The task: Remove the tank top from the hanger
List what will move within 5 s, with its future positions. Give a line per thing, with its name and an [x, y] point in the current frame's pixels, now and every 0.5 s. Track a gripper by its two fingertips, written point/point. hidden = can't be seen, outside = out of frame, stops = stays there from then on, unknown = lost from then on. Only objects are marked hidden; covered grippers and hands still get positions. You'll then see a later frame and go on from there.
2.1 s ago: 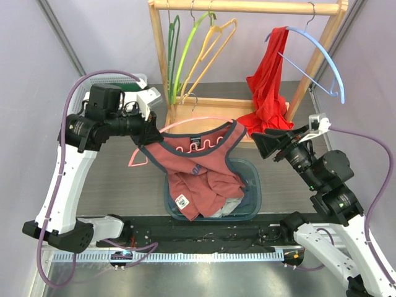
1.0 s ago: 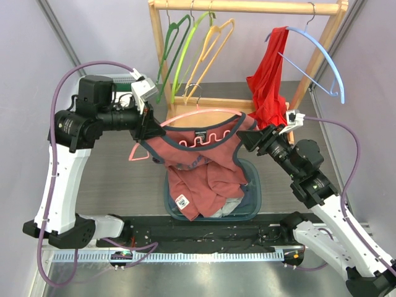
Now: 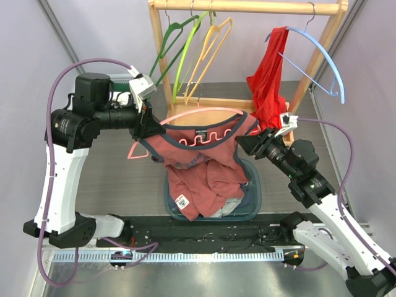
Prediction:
dusty-red tank top with navy trim: [202, 161] [202, 163] [206, 166] [205, 168] [204, 167] [199, 169] [198, 172] [198, 173] [198, 173] [198, 173] [202, 174]
pink hanger: [195, 127] [193, 131] [194, 132] [191, 131] [194, 124] [199, 124] [205, 134] [207, 139] [208, 140] [217, 148] [241, 157]
robot's left gripper: [165, 128]/[166, 130] [165, 129]/[166, 131] [164, 131]/[165, 133] [161, 129]/[162, 132] [163, 122]/[164, 125] [166, 119]/[167, 121] [170, 125]/[170, 128] [174, 126]/[174, 130] [174, 127]/[174, 131] [175, 122]/[174, 140] [170, 129]/[170, 157]
robot's right gripper: [237, 138]/[241, 137] [241, 133]/[241, 133] [266, 128]/[266, 128] [269, 134]/[269, 134] [267, 145]/[267, 145] [243, 153]/[251, 152] [248, 167]/[255, 151] [248, 159]/[254, 140] [238, 150]/[243, 135] [243, 152]/[244, 149] [266, 164]/[267, 161]

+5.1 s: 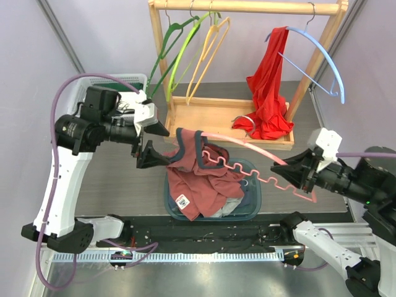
dusty-red tank top with navy trim: [202, 174] [205, 171] [204, 174] [203, 173] [200, 169] [198, 165] [200, 179] [199, 180] [198, 180] [197, 178] [196, 177]
pink hanger: [244, 158] [255, 160] [249, 162] [247, 158] [258, 160] [286, 154] [271, 114] [263, 90] [254, 65] [250, 53] [245, 52]
teal plastic basin: [213, 189] [213, 189] [213, 189] [213, 189] [213, 189] [213, 189] [213, 189] [207, 189] [202, 189] stops
robot's left gripper: [170, 135]/[170, 162] [174, 154]/[179, 170] [182, 145]/[187, 159] [186, 159]/[186, 159] [176, 139]/[177, 139] [181, 116]/[181, 117] [192, 153]/[192, 154] [183, 186]/[183, 187] [169, 181]/[176, 195] [174, 166]/[185, 183] [191, 154]/[198, 171]
robot's right gripper: [271, 164]/[273, 161] [284, 165]/[286, 163] [277, 167]/[278, 165] [274, 163]/[275, 160] [284, 165]/[286, 163] [307, 163]/[310, 162] [284, 118]/[287, 117] [275, 81]/[278, 80] [263, 67]/[266, 66] [265, 57]/[268, 57] [256, 58]/[259, 57]

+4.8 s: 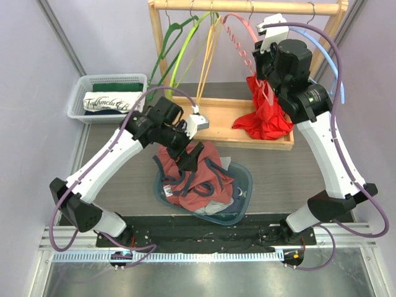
pink hanger: [248, 53] [242, 52] [239, 51] [239, 51] [239, 51] [240, 51] stops
light blue hanger: [311, 60] [311, 60] [311, 60] [311, 60] [311, 60] [311, 60] [311, 60] [311, 60] [307, 60] [301, 58] [296, 55]
robot's left gripper: [186, 153]/[197, 170] [192, 151]/[196, 171] [191, 141]/[195, 164] [190, 142]/[194, 164] [186, 143]/[191, 166] [183, 145]/[189, 167] [181, 145]/[187, 167] stops
robot's right gripper: [258, 57]/[261, 56] [252, 59]/[255, 58] [239, 74]/[263, 64] [281, 62]/[315, 54] [306, 11]/[346, 8] [332, 36]/[369, 39] [325, 33]/[351, 38] [314, 39]/[334, 42] [309, 48]/[326, 51] [300, 58]/[308, 59] [295, 65]/[298, 65]

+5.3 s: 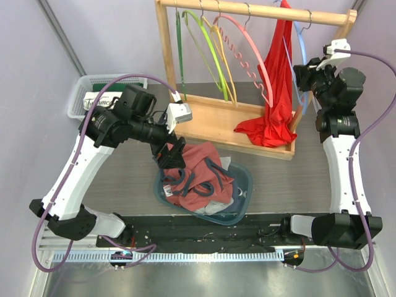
pink hanger: [245, 53] [243, 54] [243, 55] [243, 56] [242, 57] [236, 59] hidden hidden hidden hidden hidden
bright red tank top: [272, 90] [272, 88] [272, 88] [264, 102] [273, 99] [253, 83] [243, 80] [241, 84] [239, 88] [237, 97] [222, 110]
light blue hanger: [296, 53] [295, 48] [296, 54] [278, 89] [302, 82] [315, 46] [334, 15] [333, 12] [332, 8] [327, 8] [289, 23]
robot's left gripper: [178, 144]/[186, 165] [178, 143]/[185, 165] [177, 143]/[185, 164] [177, 143]/[185, 164] [179, 141]/[187, 162] [178, 142]/[187, 163] [176, 144]/[184, 165] [175, 144]/[184, 164] [170, 142]/[180, 162] stops
robot's right gripper: [296, 67]/[299, 66] [295, 60]/[298, 60] [295, 69]/[298, 68] [284, 110]/[287, 109] [308, 120]/[311, 118] [320, 85]/[324, 81] [333, 55]/[337, 49] [344, 50]/[349, 44] [348, 14]/[352, 7] [353, 14]/[357, 6] [312, 49]/[314, 43]

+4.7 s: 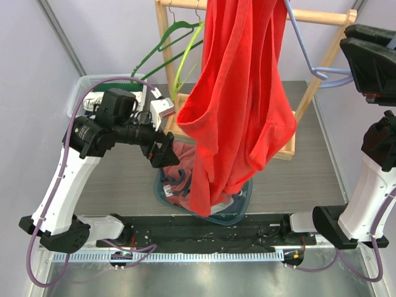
bright red tank top: [236, 102] [211, 116] [196, 129] [196, 146] [197, 155] stops
light blue hanger: [325, 9] [263, 33] [223, 57] [219, 91] [222, 107] [223, 111] [221, 113] [219, 113] [218, 113] stops
robot's left gripper: [169, 142]/[180, 161] [167, 140]/[179, 159] [151, 125]/[168, 146] [157, 99]/[172, 126] [175, 128]/[182, 148] [180, 136]/[184, 142] [175, 139]/[185, 154] [172, 137]/[185, 145] [168, 125]/[172, 129] [162, 120]/[180, 127] [176, 122]/[184, 126]
robot's right gripper: [345, 31]/[348, 23] [282, 51]/[283, 47] [253, 77]/[253, 75] [257, 117]/[258, 113] [254, 128]/[255, 124] [254, 130]/[255, 127] [252, 131]/[252, 129] [248, 130]/[248, 128] [246, 130]/[247, 128] stops

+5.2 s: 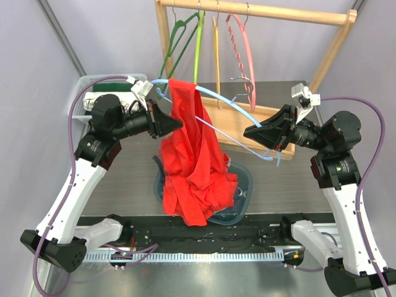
bright red tank top: [196, 158] [194, 154] [191, 148] [183, 143] [180, 140] [186, 124] [187, 124] [193, 142] [198, 168] [200, 178] [199, 178]
light blue hanger: [217, 116] [227, 132] [249, 144] [289, 135] [325, 116] [315, 117] [308, 118] [302, 113] [289, 100] [285, 87] [286, 72]
robot's left gripper: [181, 122]/[182, 123] [172, 101]/[172, 102] [168, 71]/[168, 71] [154, 48]/[154, 51] [168, 34]/[168, 37] [166, 16]/[168, 21] [172, 18]/[172, 22] [187, 47]/[187, 47] [195, 139]/[195, 139] [184, 189]/[184, 190] [179, 194]/[179, 194]
robot's right gripper: [245, 132]/[246, 130] [248, 143]/[249, 141] [276, 182]/[278, 178] [309, 164]/[313, 162] [325, 147]/[329, 146] [315, 140]/[318, 139] [310, 138]/[313, 137] [304, 130]/[307, 130] [288, 106]/[291, 106] [288, 96]/[291, 97] [287, 81]/[290, 81]

